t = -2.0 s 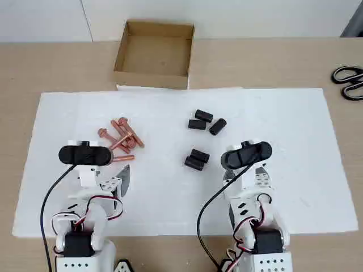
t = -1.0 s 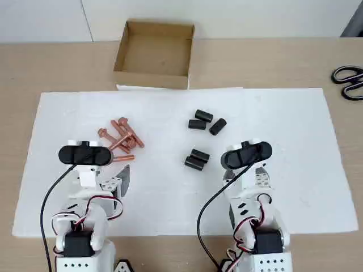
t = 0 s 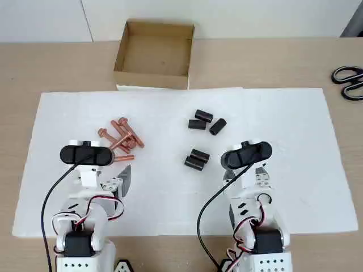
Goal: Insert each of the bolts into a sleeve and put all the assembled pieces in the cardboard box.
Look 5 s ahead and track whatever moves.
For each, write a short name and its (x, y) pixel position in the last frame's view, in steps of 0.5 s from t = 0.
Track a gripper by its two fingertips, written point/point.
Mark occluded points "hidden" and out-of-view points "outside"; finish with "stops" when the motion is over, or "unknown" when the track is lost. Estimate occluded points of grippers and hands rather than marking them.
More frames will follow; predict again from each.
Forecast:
black sleeve: (218, 126) (218, 126) (218, 126) (218, 126) (218, 126) (218, 126) (218, 126) (219, 127) (223, 128) (229, 124) (234, 121)
left gripper: (95, 163)/(130, 164) (62, 153)/(96, 152) (51, 141)/(85, 137) (55, 144)/(88, 140) (58, 149)/(91, 146) (58, 149)/(91, 146) (58, 149)/(91, 147) (59, 151)/(91, 148) (61, 153)/(93, 151) (61, 154)/(94, 152) (64, 154)/(95, 154)
right gripper: (229, 166)/(259, 160) (268, 154)/(301, 153) (301, 133)/(336, 134) (251, 117)/(280, 117) (228, 105)/(255, 107) (221, 112)/(245, 115) (213, 119)/(236, 123) (211, 124)/(230, 128) (217, 125)/(229, 127) (223, 121)/(234, 122) (228, 118)/(240, 118)

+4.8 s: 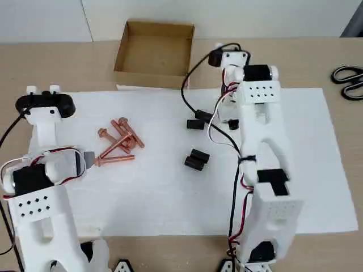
copper bolt: (116, 145) (116, 145) (116, 145) (116, 145) (116, 145) (116, 146) (113, 141) (99, 141) (85, 141) (91, 159) (91, 159)
copper bolt: (114, 160) (114, 160) (114, 160) (114, 160) (114, 160) (117, 171) stops
copper bolt: (123, 134) (123, 134) (123, 134) (123, 134) hidden hidden hidden hidden (109, 128) stops
left gripper: (61, 154)/(94, 152) (69, 155)/(97, 158) (89, 142)/(115, 148) (108, 131)/(132, 141) (109, 139)/(130, 152) (114, 141)/(124, 148) (112, 138)/(119, 141) (97, 136)/(104, 139) (83, 135)/(90, 136) (88, 151)/(95, 152) (88, 150)/(96, 151)

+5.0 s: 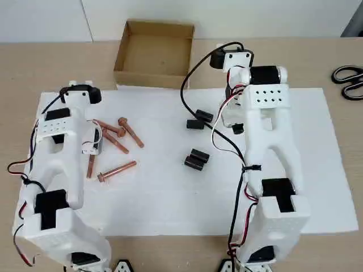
black sleeve: (237, 125) (237, 125) (237, 125) (243, 110) (251, 91) (237, 111) (224, 130) (194, 147) (184, 155) stops
copper bolt: (91, 159) (91, 159) (86, 158) (74, 147) (60, 135) (79, 139) (103, 139) (145, 113) (174, 115) (173, 119) (173, 122)
left gripper: (88, 150)/(96, 151) (88, 150)/(96, 151) (84, 148)/(91, 149) (71, 141)/(79, 141) (56, 132)/(65, 131) (75, 136)/(83, 136) (98, 135)/(107, 135) (140, 105)/(151, 105) (168, 106)/(180, 108) (168, 110)/(180, 111) (168, 114)/(180, 115)
right gripper: (231, 122)/(243, 121) (231, 122)/(243, 121) (231, 122)/(243, 121) (235, 108)/(250, 106) (240, 91)/(259, 87) (229, 113)/(244, 107) (217, 132)/(230, 126) (188, 151)/(200, 144) (178, 159)/(189, 151) stops

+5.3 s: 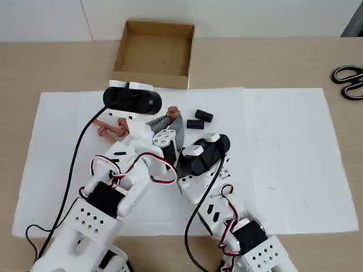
black sleeve: (184, 156) (184, 156) (184, 156) (184, 156) (184, 157) (183, 157) (185, 153) (195, 132) (204, 111) (212, 94) hidden
copper bolt: (173, 124) (174, 128) (176, 132) (178, 140) (178, 145) (180, 150) (183, 150) (193, 128) (203, 107) (211, 90) hidden
left gripper: (168, 116)/(180, 117) (170, 120)/(181, 121) (171, 125)/(182, 126) (173, 135)/(184, 135) (173, 142)/(185, 144) (174, 148)/(190, 157) (166, 153)/(187, 167) (125, 157)/(150, 160) (85, 160)/(113, 153) (52, 164)/(84, 148) (53, 165)/(85, 150)
right gripper: (178, 159)/(189, 152) (178, 159)/(189, 152) (178, 159)/(189, 152) (178, 159)/(189, 152) (178, 159)/(189, 152) (178, 160)/(189, 153) (180, 156)/(191, 149) (189, 134)/(201, 128) (197, 112)/(210, 107) (201, 92)/(215, 88) (188, 79)/(201, 75)

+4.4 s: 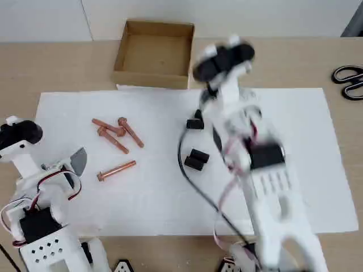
black sleeve: (212, 94) hidden hidden hidden hidden hidden (181, 69) stops
copper bolt: (211, 90) hidden hidden hidden hidden hidden (179, 62) stops
left gripper: (52, 163)/(83, 148) (53, 165)/(85, 150) (53, 167)/(86, 152) (53, 167)/(86, 153) (53, 167)/(86, 153) (53, 167)/(86, 153) (54, 168)/(86, 154) (55, 169)/(88, 156) stops
right gripper: (204, 95)/(218, 90) (191, 82)/(203, 78) (177, 69)/(189, 65) (172, 57)/(186, 53) (171, 46)/(189, 40) (179, 33)/(204, 26) (213, 40)/(245, 33) (239, 88)/(271, 80) (221, 126)/(248, 118) (202, 144)/(225, 134) (183, 163)/(203, 150)

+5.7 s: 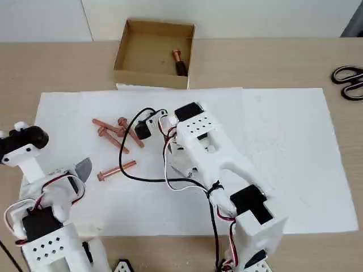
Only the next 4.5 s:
black sleeve: (194, 164) hidden (191, 167) (196, 159) (201, 152) (200, 151) (200, 151) (200, 151) (200, 151) (208, 139)
copper bolt: (113, 141) (113, 141) (113, 141) (112, 141) (112, 141) (112, 141) (112, 141) (108, 144) (101, 136) (91, 121)
left gripper: (56, 171)/(89, 158) (56, 171)/(89, 158) (56, 171)/(89, 158) (67, 160)/(98, 147) (81, 149)/(108, 136) (92, 150)/(113, 135) (97, 147)/(115, 134) (99, 145)/(110, 137) (95, 133)/(102, 128) (86, 117)/(94, 114)
right gripper: (185, 172)/(201, 159) (185, 172)/(200, 159) (185, 169)/(195, 161) (191, 161)/(200, 154) (196, 153)/(206, 146) (194, 152)/(204, 146) (194, 152)/(204, 146) (194, 152)/(204, 146) (194, 152)/(204, 146) (202, 143)/(214, 135)

